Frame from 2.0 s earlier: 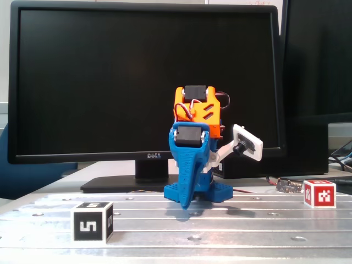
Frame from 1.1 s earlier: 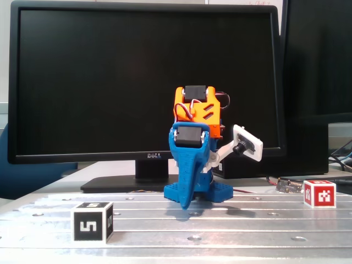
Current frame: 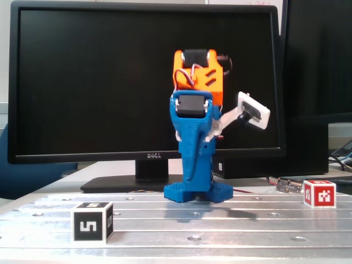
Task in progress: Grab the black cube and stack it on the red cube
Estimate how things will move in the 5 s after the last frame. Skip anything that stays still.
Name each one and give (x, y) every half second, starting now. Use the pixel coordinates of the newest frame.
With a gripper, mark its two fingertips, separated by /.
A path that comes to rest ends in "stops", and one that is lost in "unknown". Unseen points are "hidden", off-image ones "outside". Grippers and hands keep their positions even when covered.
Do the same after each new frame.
blue robot gripper: (188, 181)/(189, 178) (161, 168)/(162, 166) (118, 168)/(120, 166) (92, 176)/(95, 174) (79, 183)/(92, 177) (78, 183)/(92, 178) (83, 206)/(96, 193) (89, 214)/(101, 199) (94, 227)/(105, 209) (91, 232)/(104, 213) (85, 234)/(100, 215)

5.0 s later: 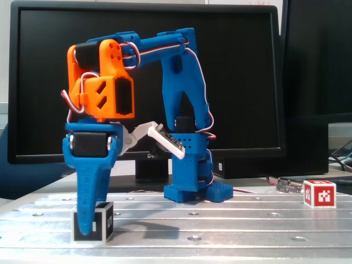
black cube with white markers: (92, 223) (92, 223) (92, 223) (92, 223) (92, 222) (95, 217) (111, 199) (182, 184) (263, 176) (309, 171) (314, 164)
blue robot gripper: (85, 234)/(100, 215) (86, 240)/(101, 221) (87, 242)/(102, 222) (87, 242)/(102, 222) (90, 240)/(100, 223) (93, 234)/(103, 218) (112, 216)/(119, 201) (185, 199)/(185, 187) (269, 192)/(260, 179) (315, 186)/(303, 174) (321, 178)/(309, 167)

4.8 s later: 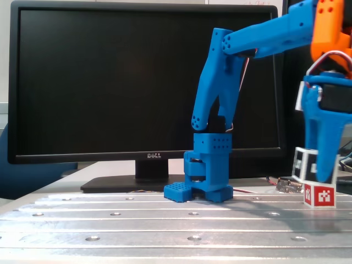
black cube with white markers: (316, 167) (313, 160) (310, 153) (303, 155) (301, 153) (311, 150) (321, 146) (323, 151) (324, 157) (333, 158) (335, 158)
blue robot gripper: (322, 182)/(310, 170) (319, 172)/(308, 163) (316, 163)/(305, 155) (309, 164)/(298, 157) (308, 163)/(296, 155) (319, 160)/(307, 152) (329, 156)/(317, 149) (331, 161)/(319, 153) (332, 167)/(320, 159) (340, 167)/(328, 160) (343, 167)/(331, 160)

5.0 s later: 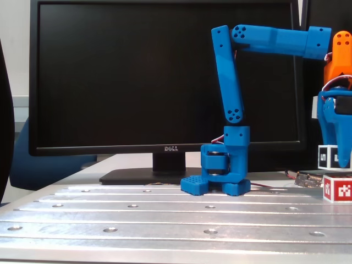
blue robot gripper: (343, 167)/(331, 160) (341, 169)/(329, 161) (338, 165)/(325, 158) (340, 143)/(325, 140) (330, 125)/(312, 127) (281, 152)/(278, 150) (242, 175)/(240, 172) (220, 194)/(220, 190) (204, 197)/(205, 193) (201, 191)/(202, 188) (202, 184)/(204, 181)

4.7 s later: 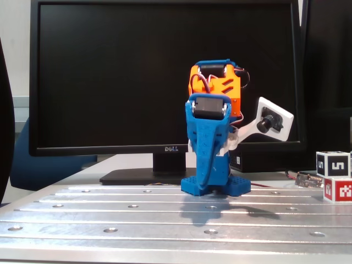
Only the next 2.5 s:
blue robot gripper: (202, 189)/(203, 185) (203, 181)/(204, 179) (204, 174)/(205, 172) (204, 180)/(206, 178) (205, 190)/(206, 187) (206, 199)/(207, 196)

